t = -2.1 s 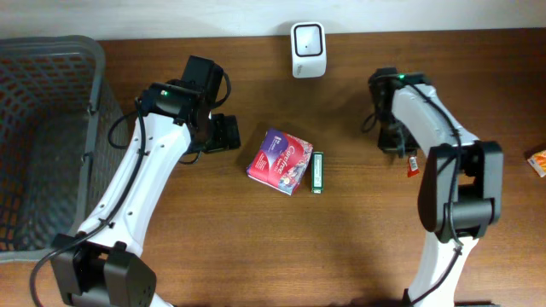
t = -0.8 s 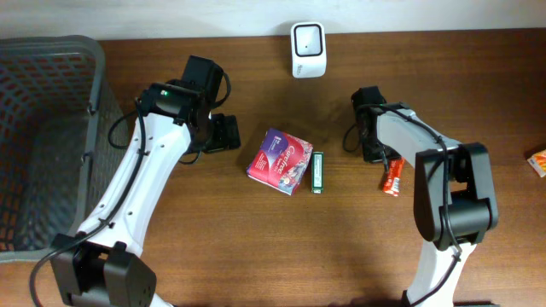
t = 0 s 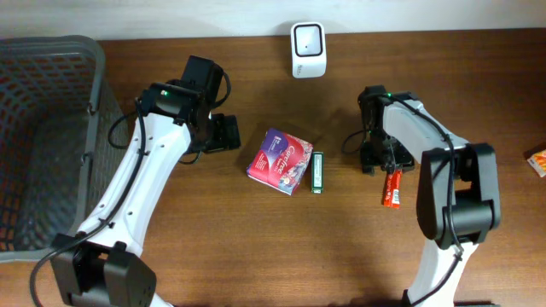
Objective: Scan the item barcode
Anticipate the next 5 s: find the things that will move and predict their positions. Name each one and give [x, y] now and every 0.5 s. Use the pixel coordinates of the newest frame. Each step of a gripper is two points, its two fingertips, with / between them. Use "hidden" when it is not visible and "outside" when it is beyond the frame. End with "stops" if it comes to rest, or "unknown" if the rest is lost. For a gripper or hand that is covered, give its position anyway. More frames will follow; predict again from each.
red stick sachet: [394, 179] [387, 180] [347, 175] [304, 142] [309, 152] [314, 161] [328, 160] [354, 152] [364, 155] [356, 96] [339, 46]
robot's right gripper: [376, 174]/[403, 172] [389, 169]/[391, 169] [334, 153]/[334, 153] [293, 136]/[293, 136] [334, 138]/[351, 143] [305, 162]/[321, 164] [324, 161]/[326, 161] [363, 148]/[373, 150] [352, 152]/[373, 152] [362, 139]/[363, 139] [308, 37]/[309, 37]

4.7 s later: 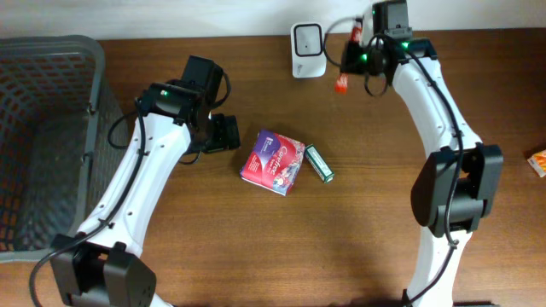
red stick sachet: [350, 56] [332, 39] [350, 41] [510, 121] [534, 139] [526, 144] stops
slim green and white box: [319, 163] [319, 163] [319, 163] [319, 163] [319, 163] [319, 163] [319, 163] [320, 162] [323, 158] [334, 154] [354, 177]
robot's right gripper: [342, 53]/[343, 53] [314, 40]/[314, 40] [315, 30]/[316, 30] [542, 103]/[542, 103] [529, 132]/[541, 144] [398, 87]/[428, 108] [315, 164]/[340, 155] [318, 174]/[330, 169] [321, 166]/[329, 162] [335, 165]/[339, 166] [352, 175]/[371, 179]

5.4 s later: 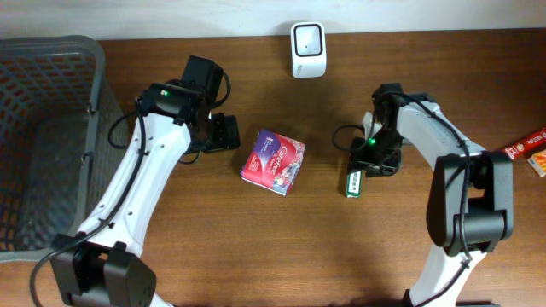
slim green and white box: [354, 177] [316, 152] [296, 145] [301, 165] [301, 165] [301, 165] [301, 165] [300, 163] [301, 146] [300, 133] [311, 138]
pink and purple Carefree pack: [273, 162] [273, 162] [279, 162] [293, 161] stops
robot's left gripper: [186, 150]/[230, 142] [186, 150]/[230, 142] [186, 150]/[230, 142] [186, 150]/[230, 142] [188, 145]/[231, 136] [236, 141]/[278, 139] [285, 164]/[319, 168] [288, 166]/[301, 168] [300, 150]/[309, 149] [298, 135]/[304, 129] [310, 143]/[317, 138]
robot's right gripper: [348, 173]/[364, 176] [336, 172]/[347, 174] [267, 149]/[273, 153] [301, 145]/[323, 149] [369, 115]/[402, 130] [372, 115]/[405, 130] [372, 115]/[405, 130] [372, 115]/[405, 130] [372, 114]/[405, 130] [339, 101]/[338, 119] [312, 107]/[311, 119]

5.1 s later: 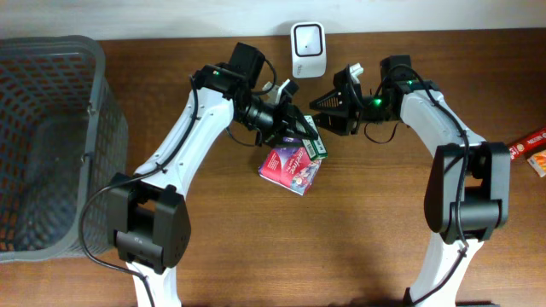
slim green and white box: [312, 138] [292, 137] [282, 136] [280, 134] [254, 144] [212, 166] [224, 171] [263, 185] [265, 186] [266, 185] [270, 184]
pink and purple Carefree pack: [293, 161] [293, 161] [293, 161] [293, 161] [293, 161] [293, 161] [296, 161] [307, 162] [328, 151] [337, 149] [345, 150]
robot's left gripper: [309, 143]/[317, 137] [283, 130]/[291, 125] [279, 141]/[284, 135] [277, 139]/[283, 133] [266, 141]/[275, 134] [189, 138]/[204, 134] [211, 172]/[219, 169] [211, 157]/[225, 152] [219, 178]/[237, 174] [242, 182]/[242, 182] [212, 173]/[232, 165]
robot's right gripper: [312, 107]/[311, 121] [319, 109]/[320, 122] [298, 131]/[299, 139] [293, 134]/[293, 143] [282, 142]/[283, 147] [296, 152]/[307, 156] [296, 152]/[307, 156] [274, 170]/[283, 171] [300, 181]/[307, 181] [285, 190]/[286, 190] [291, 168]/[304, 171]

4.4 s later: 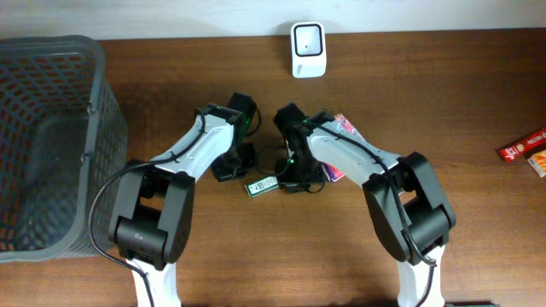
slim green and white box: [265, 185] [269, 185] [269, 185] [259, 189] [262, 186] [268, 182] [270, 182] [296, 177] [295, 172] [307, 137] [318, 110]
pink and purple Carefree pack: [336, 148] [344, 149] [348, 150] stops
robot's left gripper: [242, 178]/[242, 178] [228, 177]/[232, 175] [186, 169]/[222, 156] [184, 169]/[220, 156] [184, 171]/[220, 158] [194, 172]/[230, 160] [259, 182]/[260, 182] [280, 181]/[302, 177] [291, 188]/[295, 188] [307, 152]/[308, 150] [291, 151]/[301, 140]
robot's right gripper: [287, 193]/[289, 193] [300, 165]/[311, 169] [274, 182]/[285, 183] [264, 184]/[275, 186] [252, 196]/[254, 196] [303, 170]/[303, 170] [323, 160]/[324, 160] [320, 158]/[330, 159] [329, 149]/[336, 151] [303, 129]/[308, 135] [306, 118]/[310, 120]

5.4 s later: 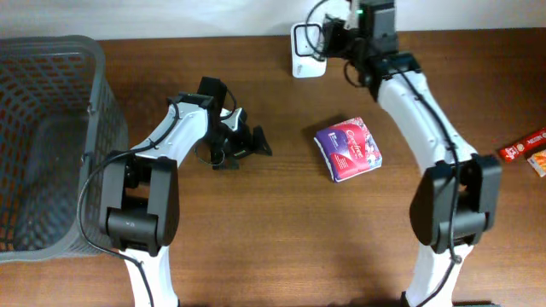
slim green and white box: [322, 41] [314, 48] [314, 54] [339, 65] [405, 107] [470, 149] [523, 182] stops
pink and purple Carefree pack: [348, 150] [348, 150] [348, 150] [348, 150] [348, 150] [348, 150] [351, 152] [363, 157] [363, 154] [360, 157] [357, 160]
robot's left gripper: [240, 166]/[270, 154] [233, 166]/[265, 155] [233, 166]/[265, 155] [233, 166]/[265, 155] [233, 166]/[265, 155] [245, 174]/[277, 163] [281, 123]/[316, 137] [334, 156]/[356, 173] [319, 128]/[347, 147] [320, 135]/[343, 150] [359, 140]/[359, 140]
robot's right gripper: [326, 29]/[330, 30] [315, 38]/[319, 41] [317, 47]/[319, 51] [439, 25]/[440, 29] outside [487, 106]/[507, 145] stops

